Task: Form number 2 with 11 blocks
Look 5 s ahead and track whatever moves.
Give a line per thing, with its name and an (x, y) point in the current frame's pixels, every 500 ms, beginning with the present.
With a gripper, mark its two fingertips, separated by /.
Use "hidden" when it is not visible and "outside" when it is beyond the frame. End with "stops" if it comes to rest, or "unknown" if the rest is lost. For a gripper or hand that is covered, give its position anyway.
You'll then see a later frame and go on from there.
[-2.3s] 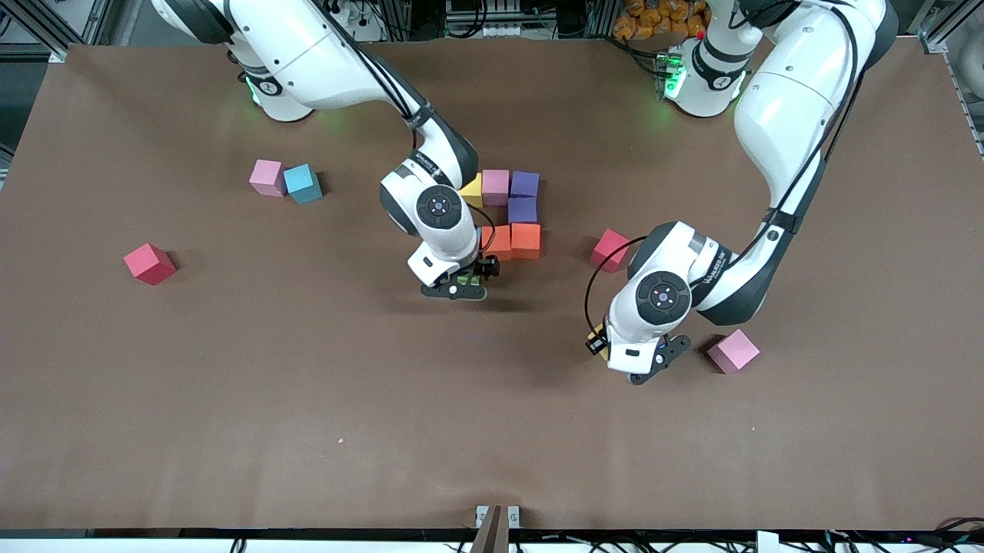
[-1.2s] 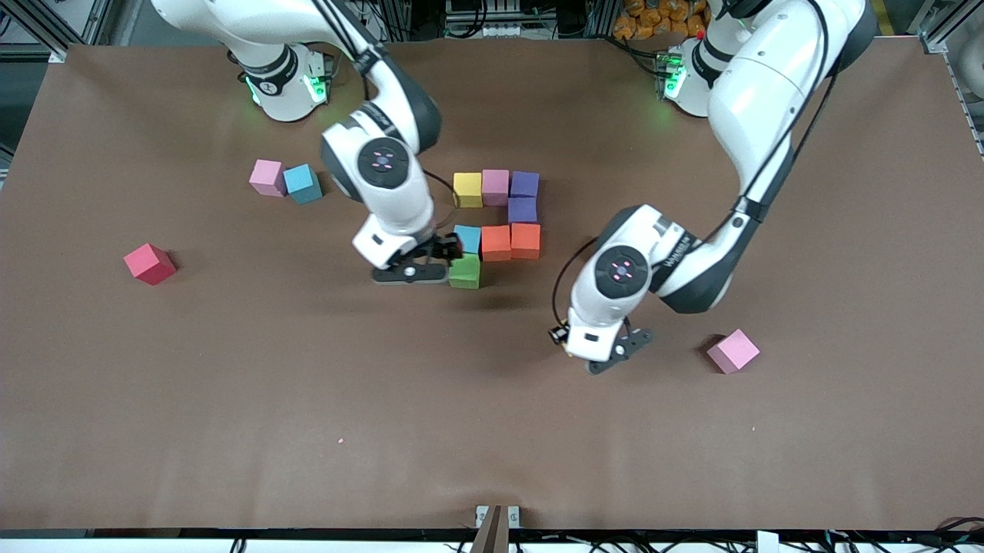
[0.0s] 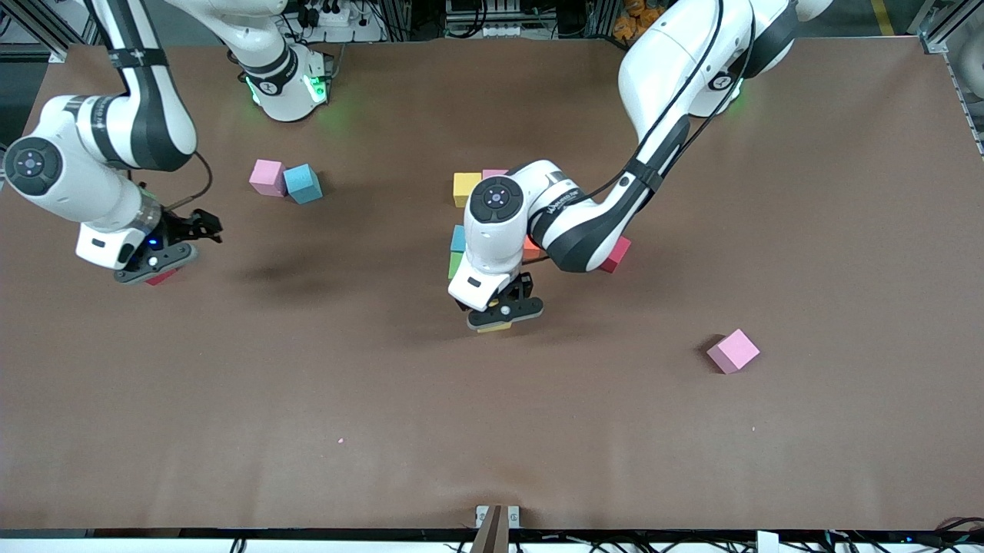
yellow block: (490, 315) (478, 324) (473, 319) (471, 313) (469, 310) (468, 307) stops
red block: (151, 264) (151, 264) (151, 264) (151, 264) (150, 265) (148, 267) (150, 282) (165, 297) (181, 303) stops
robot's left gripper: (478, 311)/(505, 305) (463, 321)/(491, 319) (455, 311)/(482, 311) (458, 309)/(485, 311) (458, 308)/(484, 310) (456, 304)/(482, 307) (454, 301)/(480, 304) stops
robot's right gripper: (175, 257)/(218, 240) (129, 259)/(170, 240) (118, 268)/(158, 246) (125, 270)/(162, 249) (125, 274)/(161, 253) (130, 274)/(156, 259) (135, 286)/(158, 272) (145, 303)/(168, 286) (168, 308)/(191, 291) stops

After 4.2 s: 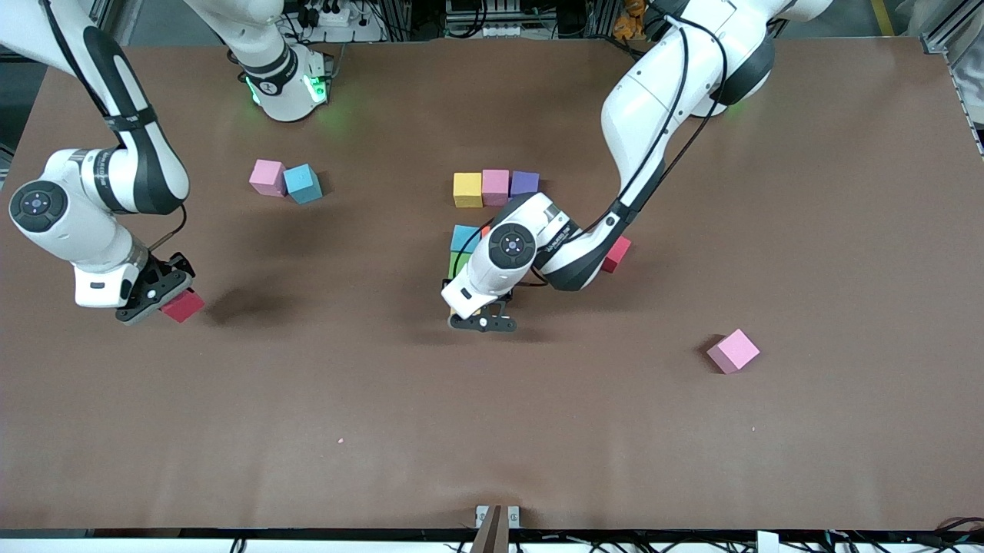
red block: (180, 303) (179, 302) (179, 301) (178, 301) (178, 301) (178, 301) (178, 301) (210, 304) (250, 308) (305, 307) (397, 295)
robot's left gripper: (456, 300)/(481, 302) (454, 298)/(479, 300) (454, 297)/(479, 299) (455, 294)/(480, 296) (455, 294)/(480, 295) (451, 291)/(490, 293) (447, 291)/(487, 294) (446, 290)/(486, 294) (443, 292)/(484, 296) (480, 298)/(525, 297) (558, 311)/(606, 301)
robot's right gripper: (163, 308)/(186, 291) (162, 307)/(185, 290) (160, 307)/(184, 290) (160, 307)/(184, 290) (160, 306)/(184, 290) (160, 306)/(184, 289) (162, 306)/(183, 290) (181, 316)/(202, 299) (246, 321)/(264, 301) (289, 317)/(304, 296) (384, 309)/(393, 286)

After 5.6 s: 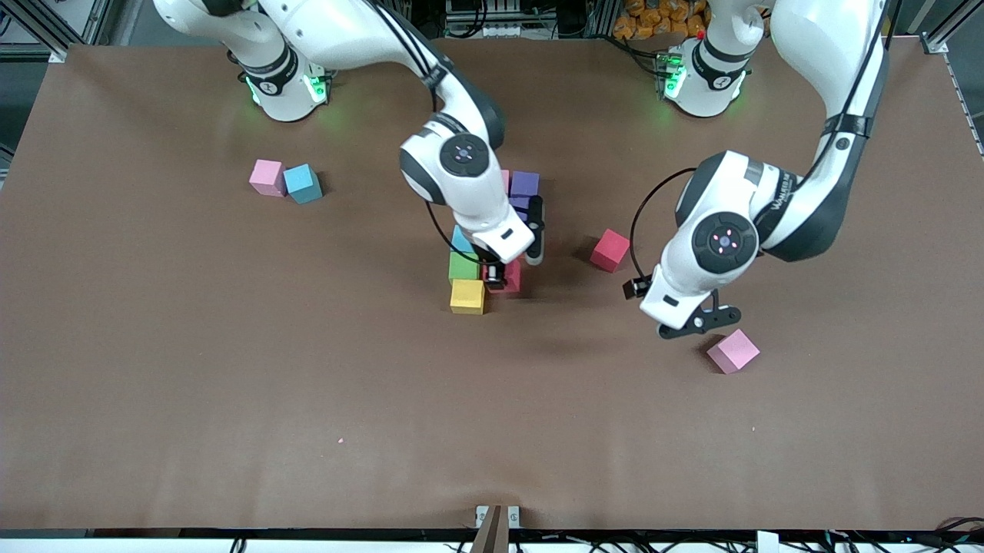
red block: (503, 275) (506, 286) (500, 290) (498, 293) stops
red block: (610, 250) (610, 250) (610, 250) (610, 250) (610, 251) (610, 252) (615, 257) (628, 269) (643, 282) (659, 294) (671, 303)
robot's left gripper: (638, 293)/(684, 281) (625, 263)/(668, 262) (596, 240)/(637, 248) (594, 239)/(632, 254) (592, 240)/(628, 256) (593, 242)/(627, 256) (607, 251)/(628, 260) (615, 263)/(637, 271) (626, 274)/(650, 282) (644, 286)/(668, 292) (664, 297)/(689, 302)
robot's right gripper: (499, 284)/(501, 262) (505, 296)/(506, 274) (499, 300)/(500, 279) (496, 302)/(498, 281) stops

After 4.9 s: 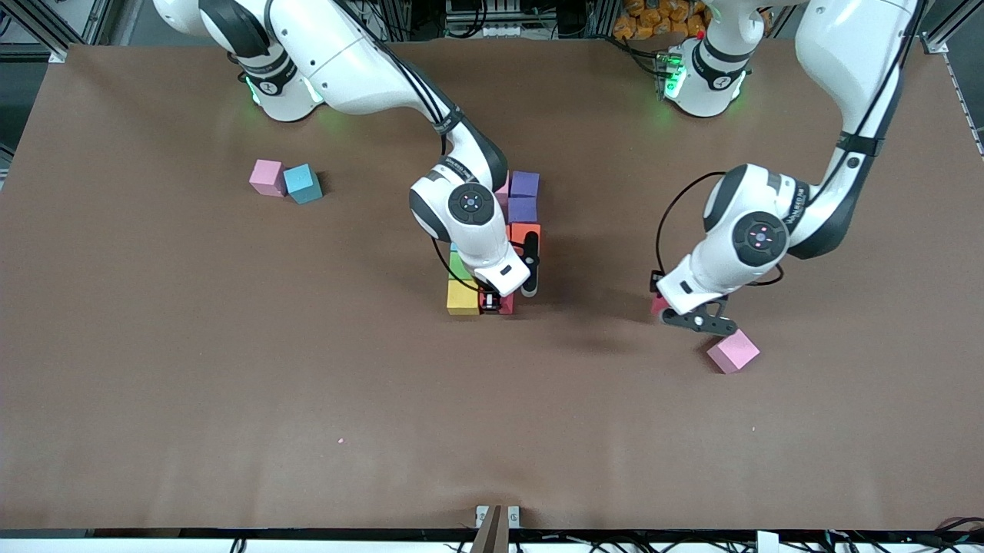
red block: (670, 303) (675, 306) (680, 307) (682, 307) (674, 307) (631, 299) (588, 283) (564, 284) (550, 292) (543, 298) (538, 298)
robot's left gripper: (660, 295)/(685, 299) (666, 303)/(691, 307) (672, 301)/(698, 305) (673, 300)/(699, 304) (666, 302)/(691, 303) (616, 294)/(641, 289) (578, 282)/(597, 269) (555, 289)/(569, 270) (548, 305)/(554, 284) (540, 312)/(541, 289) (536, 312)/(535, 289)
robot's right gripper: (495, 308)/(497, 287) (495, 312)/(497, 279) (497, 316)/(499, 281) (492, 309)/(495, 270) (382, 301)/(402, 256) (188, 291)/(236, 248) (106, 224)/(171, 202) (54, 197)/(121, 190) (24, 193)/(91, 190) outside/(56, 184) (12, 189)/(80, 187)

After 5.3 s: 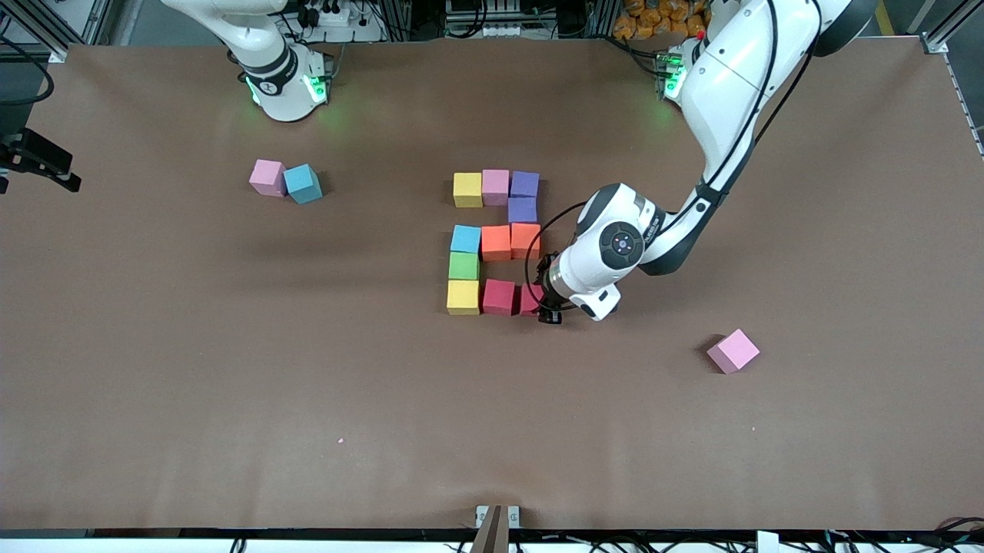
robot's left gripper: (536, 311)/(535, 289) (531, 310)/(529, 288) (528, 311)/(525, 289) (526, 309)/(523, 287) (526, 313)/(525, 283) (526, 317)/(525, 279) (532, 311)/(535, 270) (562, 307)/(580, 268) (623, 293)/(661, 260) (723, 281)/(778, 263) (755, 260)/(815, 247)

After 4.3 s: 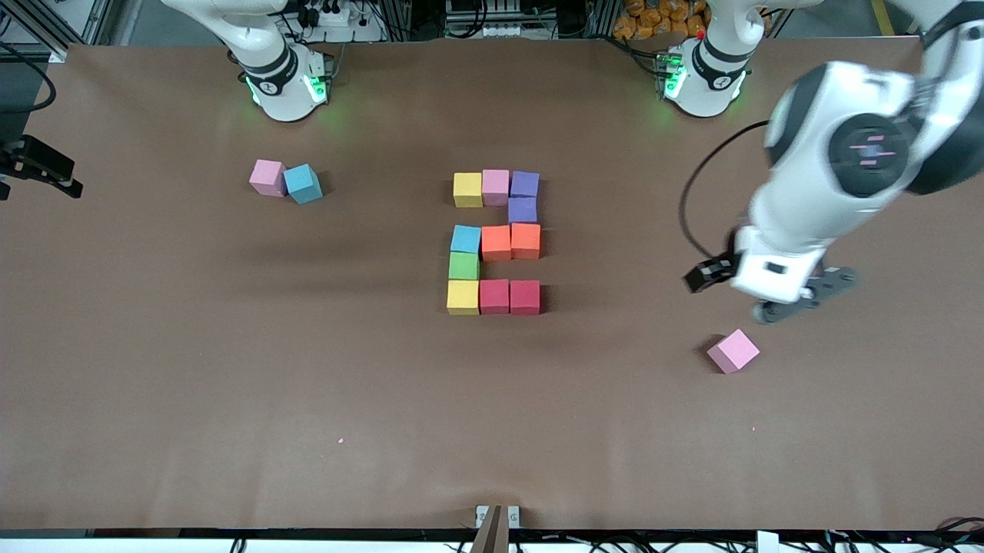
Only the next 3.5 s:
robot's left gripper: (699, 286)/(750, 263) (745, 270)/(802, 256) (775, 242)/(838, 235) (804, 217)/(870, 211) (815, 202)/(882, 195) (815, 190)/(880, 184) (822, 192)/(884, 186) (828, 193)/(893, 186)

